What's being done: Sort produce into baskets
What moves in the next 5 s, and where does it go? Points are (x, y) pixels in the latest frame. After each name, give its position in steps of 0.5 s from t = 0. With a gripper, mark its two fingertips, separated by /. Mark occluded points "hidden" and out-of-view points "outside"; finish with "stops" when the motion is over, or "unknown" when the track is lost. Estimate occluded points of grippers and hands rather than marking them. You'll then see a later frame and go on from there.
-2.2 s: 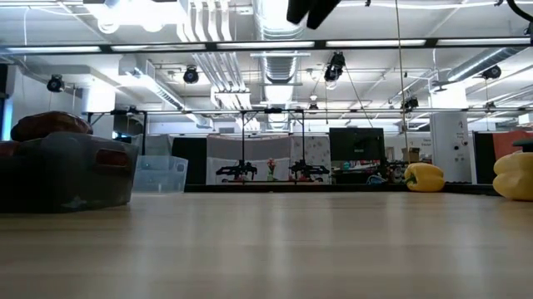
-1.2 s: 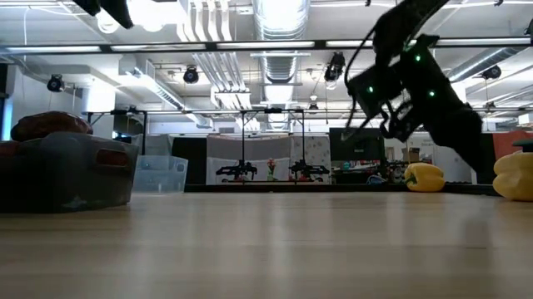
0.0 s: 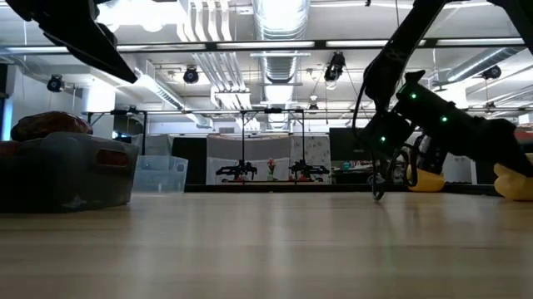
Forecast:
yellow bell pepper: (520, 176) (400, 168) (308, 173) (233, 177) (232, 179) (232, 179) (232, 179) (232, 178) (229, 176) (203, 151) (170, 130)
robot's left gripper: (135, 80)/(124, 68) (118, 73)/(109, 66) (90, 39)/(92, 22) (96, 42)/(102, 27) (130, 42)/(136, 26) (192, 109)/(208, 102) (216, 154)/(238, 147) (218, 171)/(243, 164) (227, 177)/(249, 170) (226, 144)/(234, 140) (163, 120)/(170, 121)
robot's right gripper: outside/(514, 169) (400, 159)/(405, 156) (266, 133)/(284, 144) (231, 165)/(248, 171) (243, 127)/(263, 140) (303, 51)/(324, 62) (371, 35)/(392, 48) (408, 68)/(429, 75) (387, 65)/(412, 76) (382, 63)/(409, 76) (360, 54)/(388, 71)

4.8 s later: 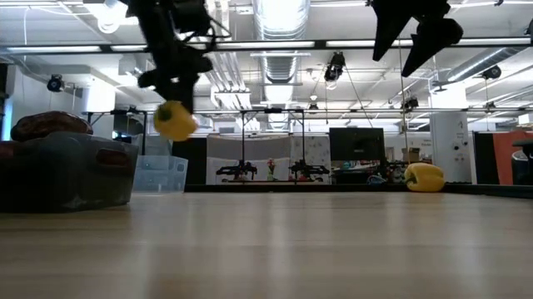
yellow bell pepper: (174, 121) (164, 143) (155, 164) (149, 177) stops
yellow bell pepper: (424, 178) (424, 178) (424, 178) (424, 178) (424, 178) (424, 178) (421, 175) (390, 167) (304, 171) (217, 174) (219, 176)
robot's left gripper: (188, 114)/(195, 113) (156, 144)/(164, 145) (172, 149)/(184, 149) (167, 112)/(179, 109) (162, 108)/(173, 104) (173, 111)/(183, 106) (178, 108)/(185, 103) (131, 111)/(140, 110) (125, 111)/(133, 108) (132, 117)/(142, 113) (165, 118)/(177, 112)
robot's right gripper: (375, 60)/(403, 75) (355, 52)/(380, 69) (341, 59)/(366, 72) (367, 122)/(393, 120) (422, 156)/(413, 147) (434, 167)/(416, 160) (441, 186)/(425, 179) (389, 171)/(387, 166) (227, 137)/(241, 141) (201, 168)/(219, 171) (210, 155)/(231, 160)

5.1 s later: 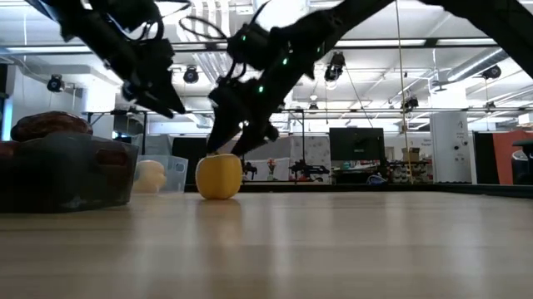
yellow bell pepper: (149, 177) (149, 177) (149, 177) (145, 177) (136, 176) (128, 176) stops
yellow bell pepper: (219, 176) (219, 176) (225, 175) (216, 170) (188, 162) (160, 154) (155, 158) (150, 171) (149, 176) stops
robot's left gripper: (172, 116)/(183, 112) (210, 129)/(199, 125) (230, 165)/(221, 169) (232, 167)/(230, 167) (195, 115)/(198, 119) (161, 143)/(169, 147) (154, 142)/(165, 144) (142, 154)/(156, 156) (167, 97)/(179, 80) (178, 69)/(186, 46) (175, 52)/(170, 28)
robot's right gripper: (212, 149)/(233, 155) (259, 82)/(284, 89) (269, 64)/(301, 73) (271, 71)/(302, 78) (273, 81)/(302, 83) (273, 84)/(302, 86) (272, 82)/(299, 86) (278, 63)/(303, 71) (261, 35)/(279, 60) (273, 66)/(287, 82) (347, 42)/(340, 64)

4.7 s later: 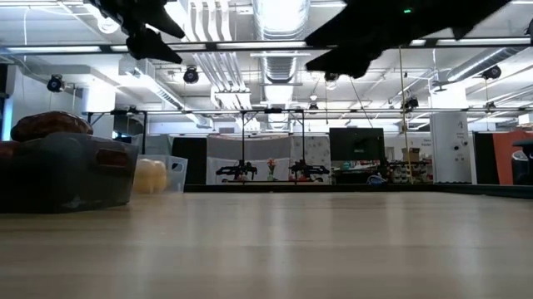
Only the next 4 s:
robot's left gripper: (182, 60)/(183, 38) (160, 48)/(146, 20) (147, 56)/(120, 28) (133, 66)/(98, 45) (140, 81)/(113, 64) stops
robot's right gripper: (299, 44)/(303, 65) (378, 24)/(356, 48) (420, 13)/(392, 42) (433, 83)/(403, 102) (440, 105)/(408, 120) (443, 68)/(410, 90) (446, 45)/(412, 71) (445, 51)/(411, 76) (445, 51)/(411, 76)

